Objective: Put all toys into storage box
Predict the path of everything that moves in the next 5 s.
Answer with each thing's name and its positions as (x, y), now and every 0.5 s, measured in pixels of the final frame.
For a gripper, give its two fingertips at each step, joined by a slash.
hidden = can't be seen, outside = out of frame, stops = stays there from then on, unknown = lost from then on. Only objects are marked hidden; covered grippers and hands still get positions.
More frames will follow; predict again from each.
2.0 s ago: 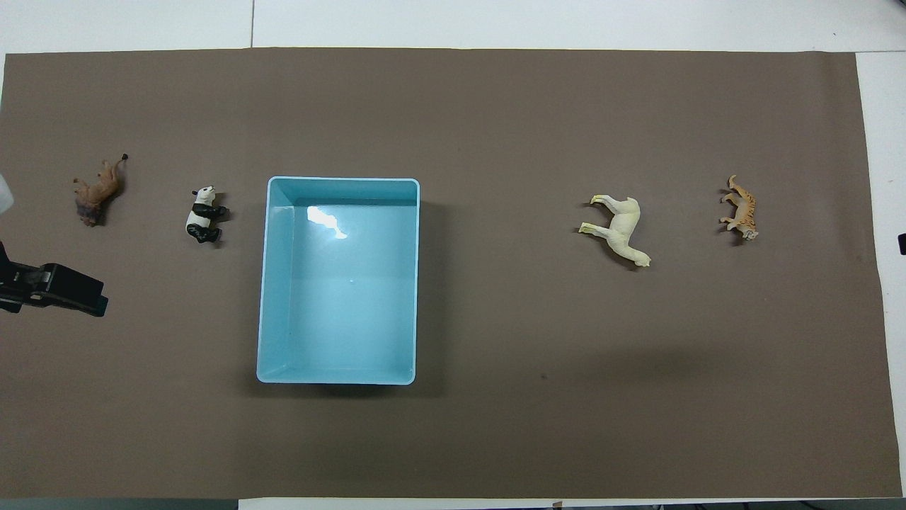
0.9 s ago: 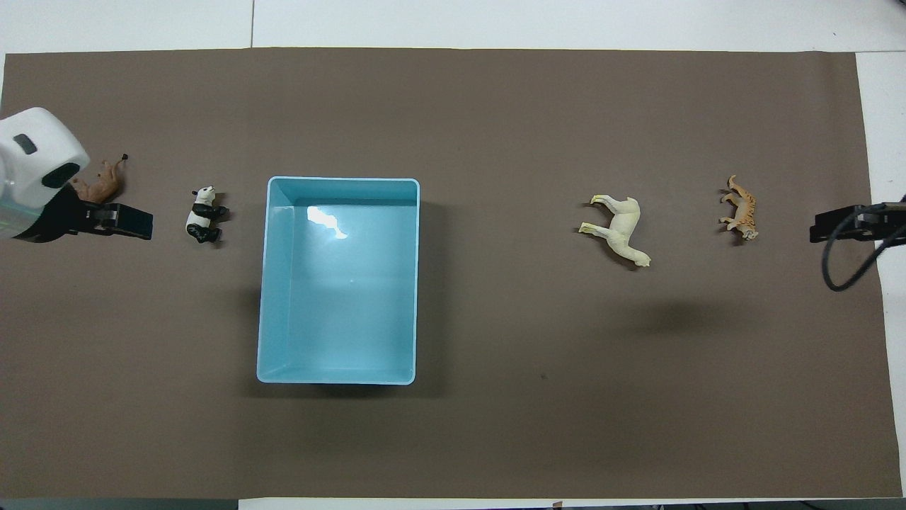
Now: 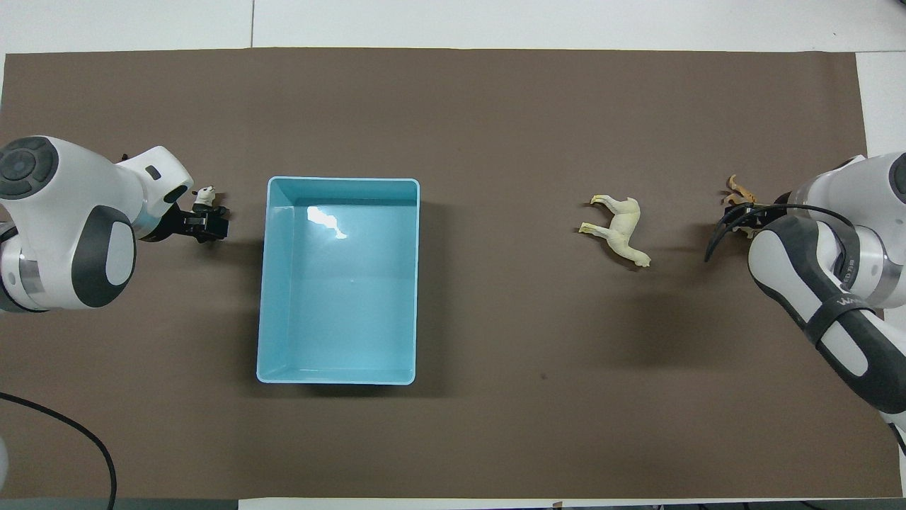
toy panda: (205, 215) (205, 215) (205, 215) (200, 209) (184, 194) (295, 241) (328, 272) (345, 296) hidden hidden (340, 297)
orange toy tiger: (740, 210) (740, 210) (746, 208) (756, 202) (778, 184) (796, 175) (691, 182) hidden (340, 274) (387, 259) (395, 246)
robot's left gripper: (218, 231)/(166, 228) (224, 218)/(174, 216) (224, 215)/(175, 214) (216, 215)/(194, 215) (182, 198)/(159, 198) (297, 238)/(269, 239) (250, 226)/(187, 223) (78, 209)/(22, 190) (86, 197)/(36, 177) (92, 199)/(43, 179) (106, 195)/(58, 177)
robot's right gripper: (779, 228)/(729, 221) (780, 226)/(731, 218) (762, 222)/(736, 217) (760, 221)/(737, 217) (788, 198)/(762, 194) (820, 193)/(787, 190) (722, 207)/(688, 200) (484, 277)/(453, 264) (350, 308)/(323, 299) (370, 302)/(321, 283) (517, 221)/(459, 189)

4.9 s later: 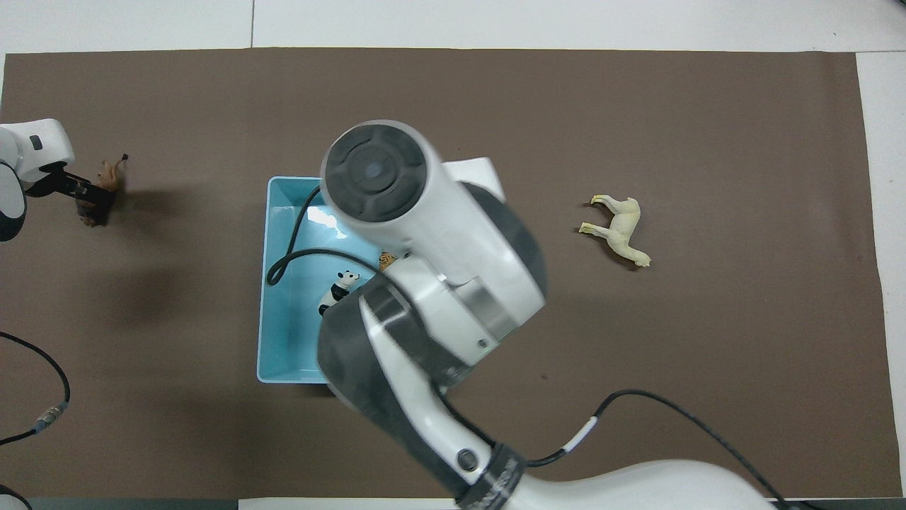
brown toy lion: (100, 191) (103, 191) (96, 186) (107, 176) (165, 181) (314, 248) (333, 259) hidden (334, 259) stops
cream toy llama: (619, 229) hidden (619, 229) (619, 229) (619, 229) (625, 223) (559, 216) hidden hidden hidden (372, 255)
robot's left gripper: (105, 197)/(58, 179) (111, 195)/(66, 178) (103, 192)/(85, 186) (92, 183)/(72, 179) (184, 176)/(159, 178) (309, 223)/(262, 230) (215, 189)/(148, 194) (48, 230)/outside (59, 260)/outside (70, 244)/outside (84, 238)/(4, 236)
robot's right gripper: (455, 253)/(399, 221) (622, 195)/(566, 171) (653, 224)/(603, 205) (652, 226)/(604, 211) (638, 226)/(601, 214) (633, 221)/(614, 216) (582, 207)/(577, 206) (378, 274)/(374, 272) (359, 282)/(352, 279) (407, 263)/(359, 236) (505, 225)/(442, 202)

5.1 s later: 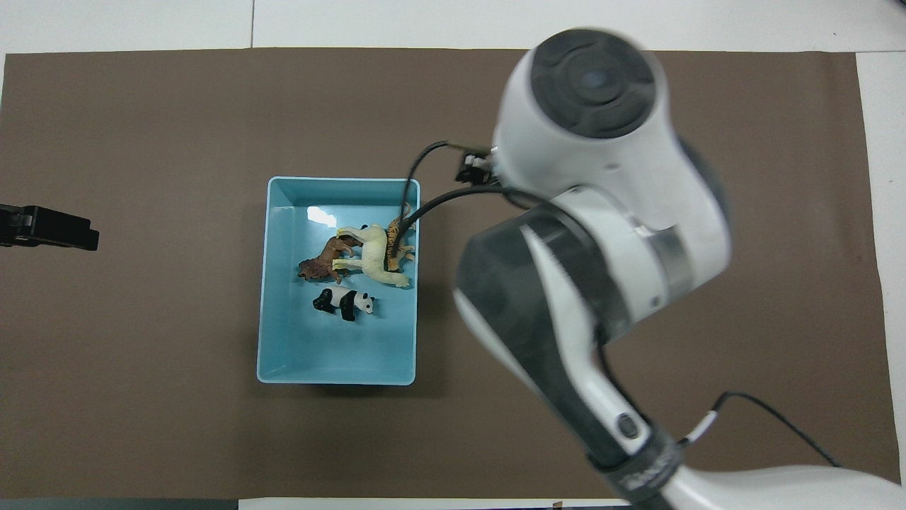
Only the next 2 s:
robot's left gripper: (86, 239)/(6, 236) (91, 243)/(12, 240) (102, 252)/(25, 248) (112, 254)/(35, 249) (112, 255)/(36, 251)
robot's right gripper: (538, 209)/(472, 188) (811, 153)/(737, 155) outside/(835, 232) outside/(870, 262) outside/(887, 247)

